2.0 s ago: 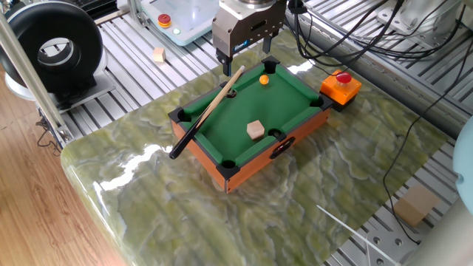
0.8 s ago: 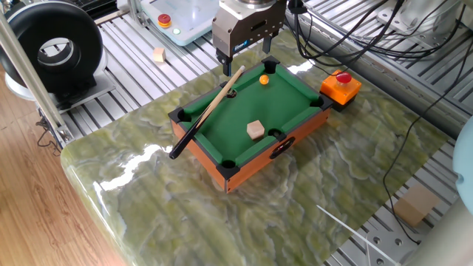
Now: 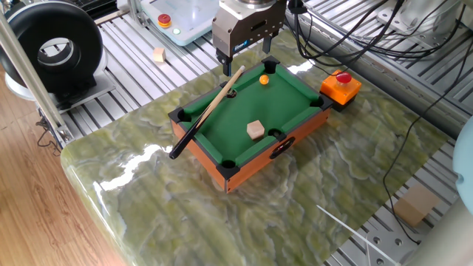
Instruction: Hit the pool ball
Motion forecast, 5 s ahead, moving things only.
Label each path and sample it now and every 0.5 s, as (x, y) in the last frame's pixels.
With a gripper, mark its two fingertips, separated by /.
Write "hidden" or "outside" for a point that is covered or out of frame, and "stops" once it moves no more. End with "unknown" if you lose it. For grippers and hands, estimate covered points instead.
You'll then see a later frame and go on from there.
robot gripper: (228, 75)/(266, 52) (221, 73)/(254, 54) (222, 71)/(244, 57) (225, 68)/(235, 61) (228, 66)/(233, 62) (233, 66)/(236, 62) (237, 66)/(238, 62) (241, 66)/(240, 62) stops

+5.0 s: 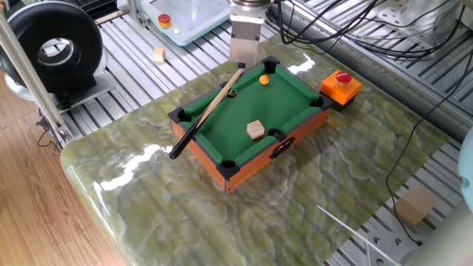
robot gripper: (242, 67)/(242, 63) (238, 66)/(239, 62) (230, 57)/(231, 52) (217, 41)/(217, 36) (196, 36)/(195, 32) (200, 59)/(198, 55) (205, 75)/(202, 70) (205, 74)/(203, 69) (205, 72)/(203, 68) (196, 74)/(193, 69) (185, 60)/(182, 56)

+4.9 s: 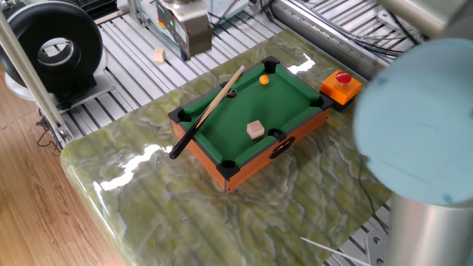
robot gripper: (186, 61)/(183, 57) (182, 58)/(178, 55) (189, 71)/(185, 69) (194, 80)/(190, 77) (196, 81)/(192, 78) (198, 81)/(194, 78) (197, 87)/(193, 84) (196, 90)/(191, 87) (192, 91)/(187, 88) (188, 91)/(183, 88) (188, 90)/(184, 87)

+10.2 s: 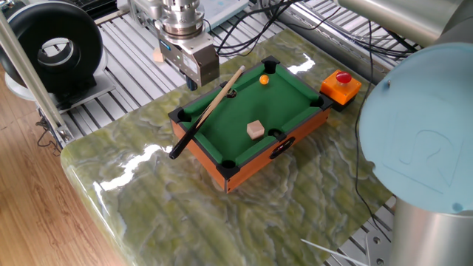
robot gripper: (193, 90)/(189, 87) (194, 92)/(190, 89) (201, 98)/(197, 95) (203, 101)/(199, 98) (201, 103)/(196, 100) (198, 106)/(194, 103) (196, 103)/(191, 100) (193, 102)/(188, 99) (198, 105)/(189, 99) (206, 115)/(190, 104) (209, 121)/(195, 111)

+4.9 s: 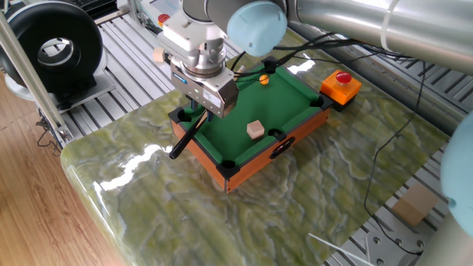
robot gripper: (209, 120)/(194, 109) (207, 121)/(199, 115) (211, 120)/(194, 109) (204, 123)/(188, 112) (204, 125)/(187, 114) (205, 125)/(189, 115) (200, 123)/(191, 117) (200, 123)/(191, 117) (201, 120)/(193, 114) stops

